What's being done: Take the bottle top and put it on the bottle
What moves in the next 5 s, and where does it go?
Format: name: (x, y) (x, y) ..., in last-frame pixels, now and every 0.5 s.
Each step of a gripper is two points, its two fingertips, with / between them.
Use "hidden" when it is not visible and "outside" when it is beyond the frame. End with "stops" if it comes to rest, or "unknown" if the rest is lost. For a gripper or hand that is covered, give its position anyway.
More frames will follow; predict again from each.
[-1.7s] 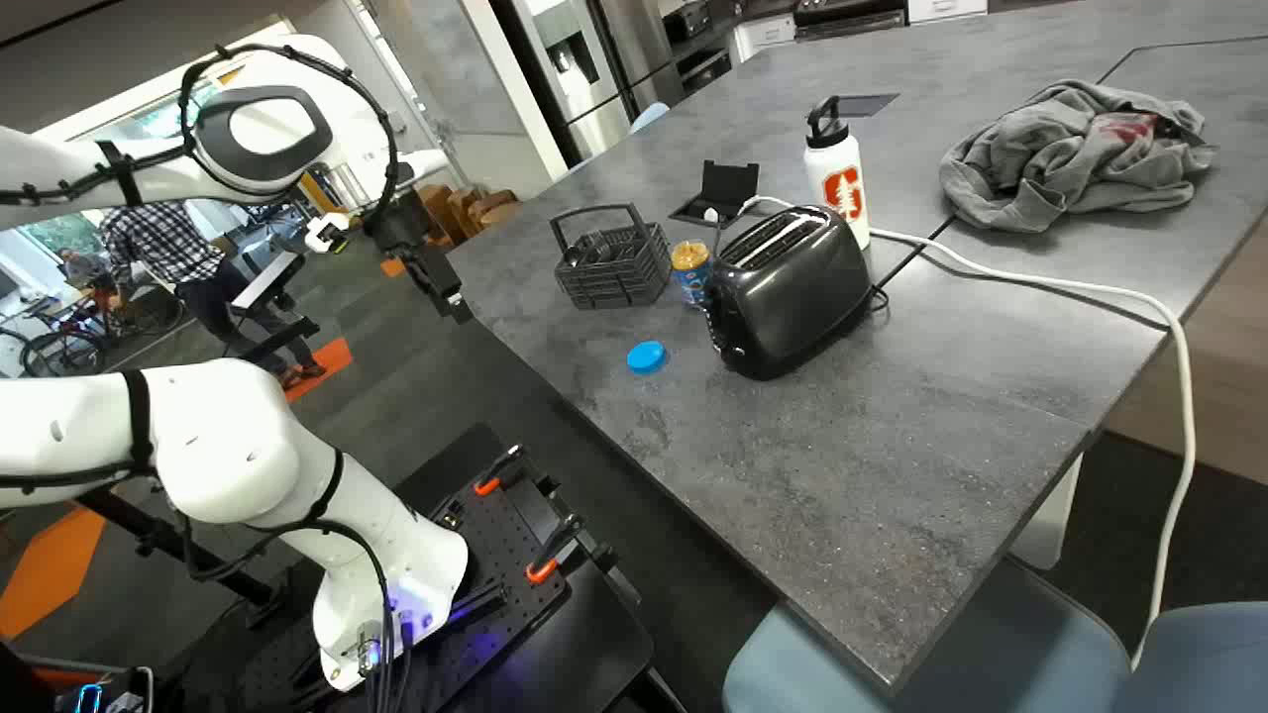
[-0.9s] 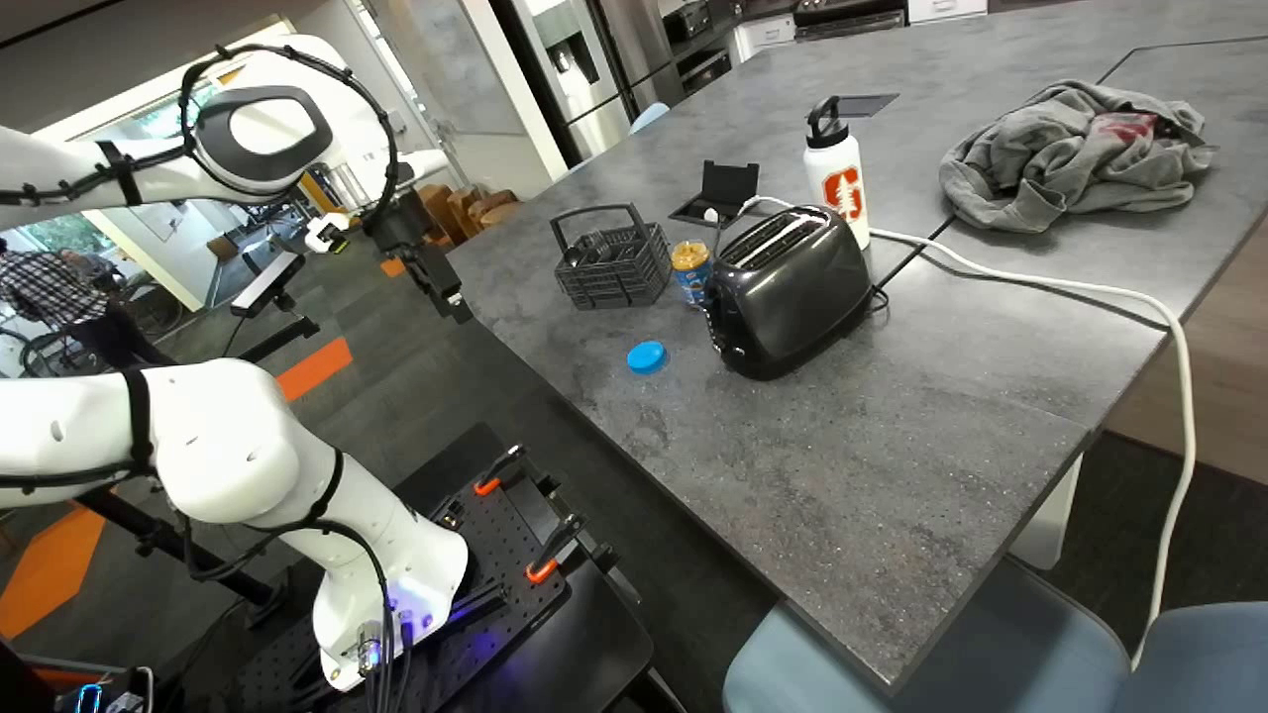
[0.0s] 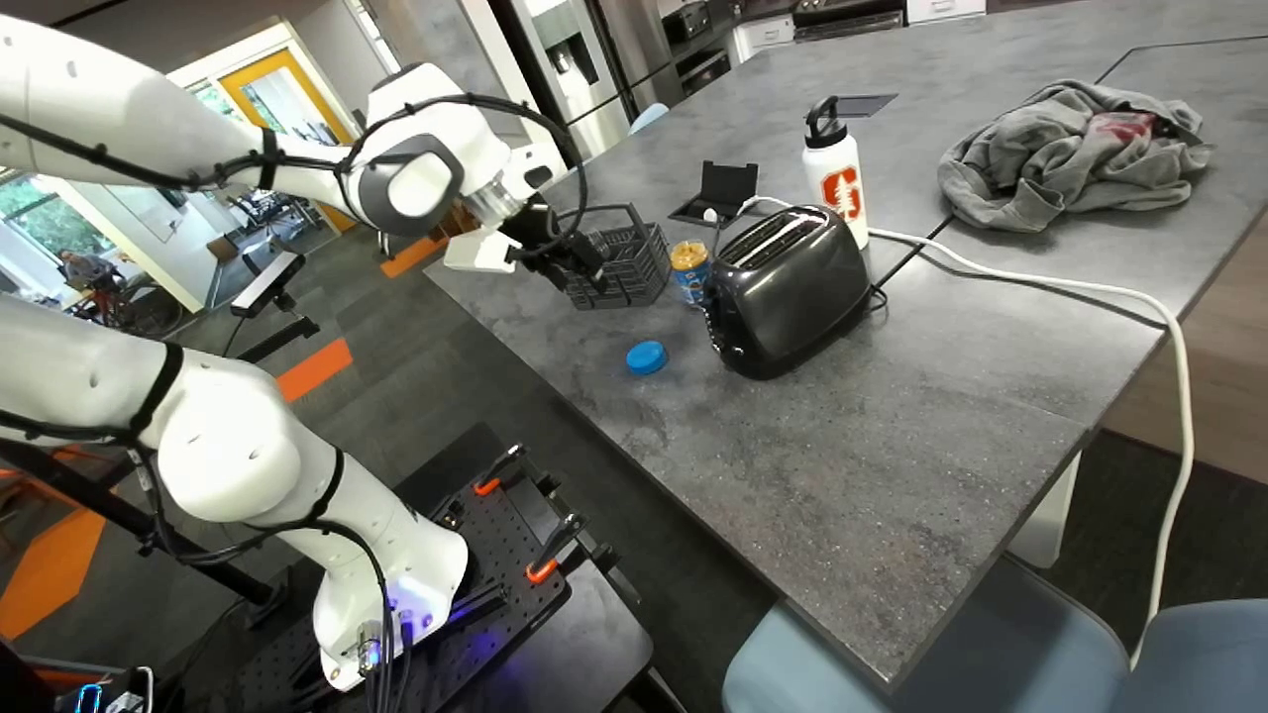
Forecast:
gripper: (603, 286)/(565, 284) (608, 290)/(571, 288) (618, 308)/(584, 294) (630, 330)/(599, 314) (643, 348)/(614, 333) (652, 353)/(622, 340) (653, 355)/(622, 344) (660, 354)/(628, 345) (663, 356)/(632, 348) (663, 356)/(637, 349) (659, 318)/(633, 313)

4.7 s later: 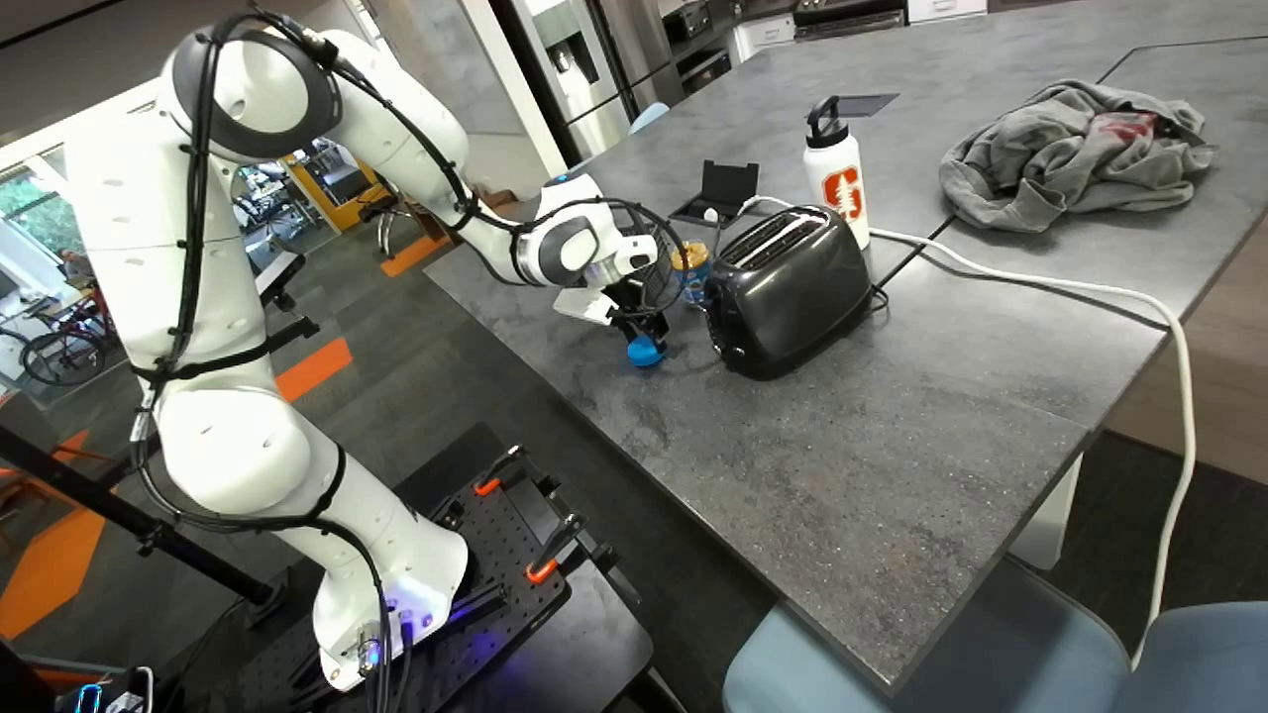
blue jar lid: (646, 351) (641, 315) (636, 280) (648, 256) (671, 243) (689, 239) (689, 236) (685, 239) stops
gripper: (663, 349)/(637, 343) (654, 289)/(628, 284) (656, 260)/(628, 255) (657, 262)/(629, 257) (694, 240)/(665, 236) (712, 238)/(684, 234) (709, 234)/(680, 231) (702, 239)/(674, 236) stops

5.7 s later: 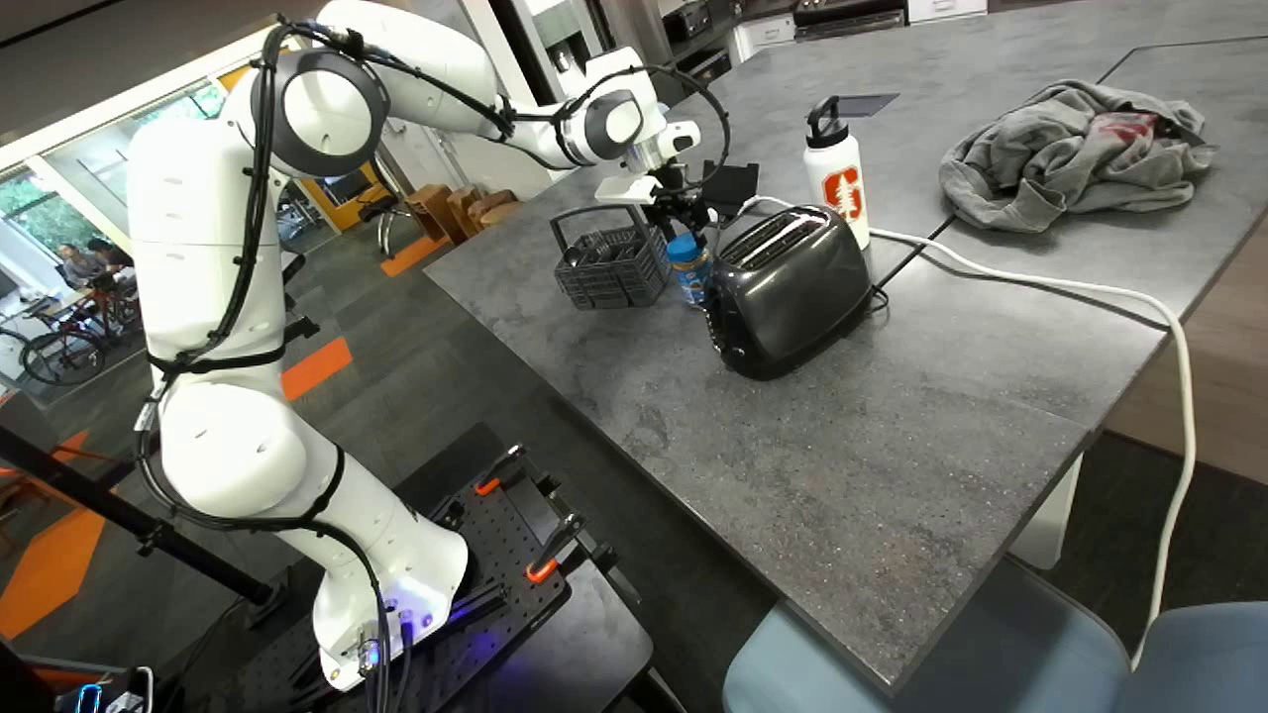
gripper: (702, 245)/(675, 243) (701, 245)/(674, 243) (701, 245)/(674, 243) (702, 244)/(670, 241) (697, 233)/(665, 230) (678, 211)/(664, 210) (669, 225)/(668, 225) (676, 239)/(675, 239) stops

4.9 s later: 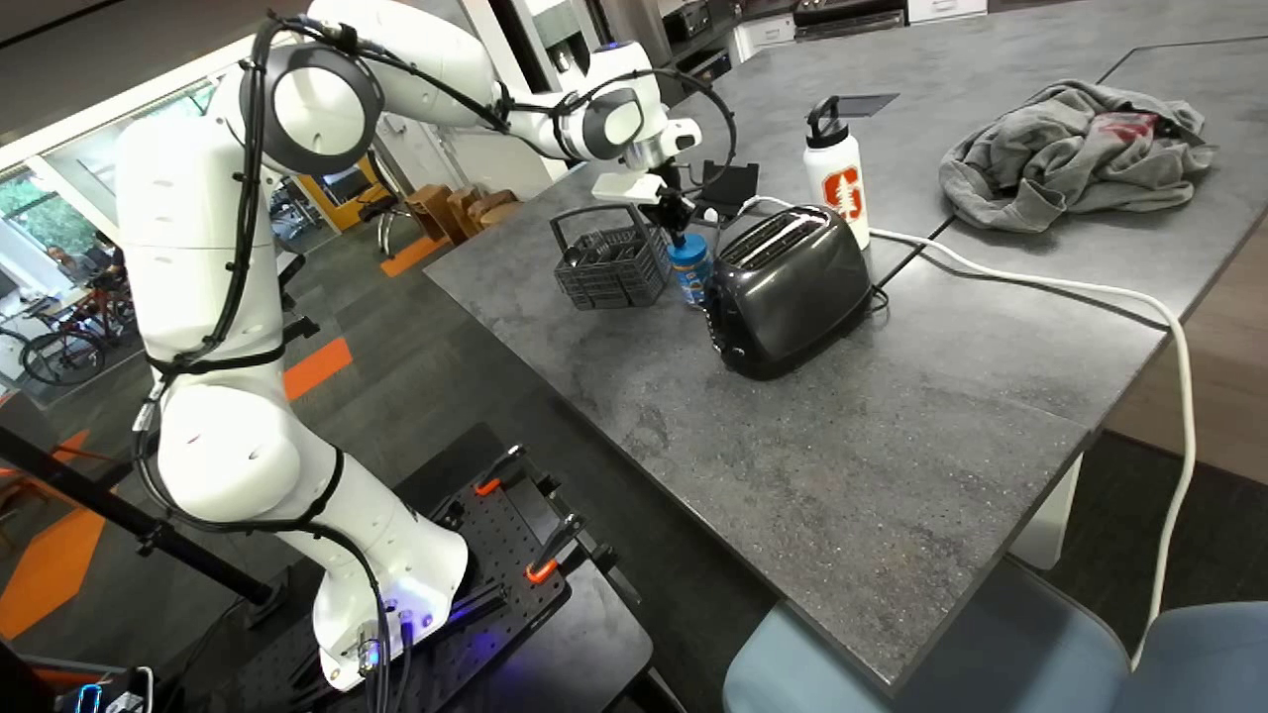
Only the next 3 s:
gripper: (681, 245)/(681, 245) (682, 243)/(682, 243) (680, 237)/(680, 237) (682, 241)/(682, 241) (681, 241)/(681, 241) (675, 238)/(674, 238) (666, 220)/(666, 220)

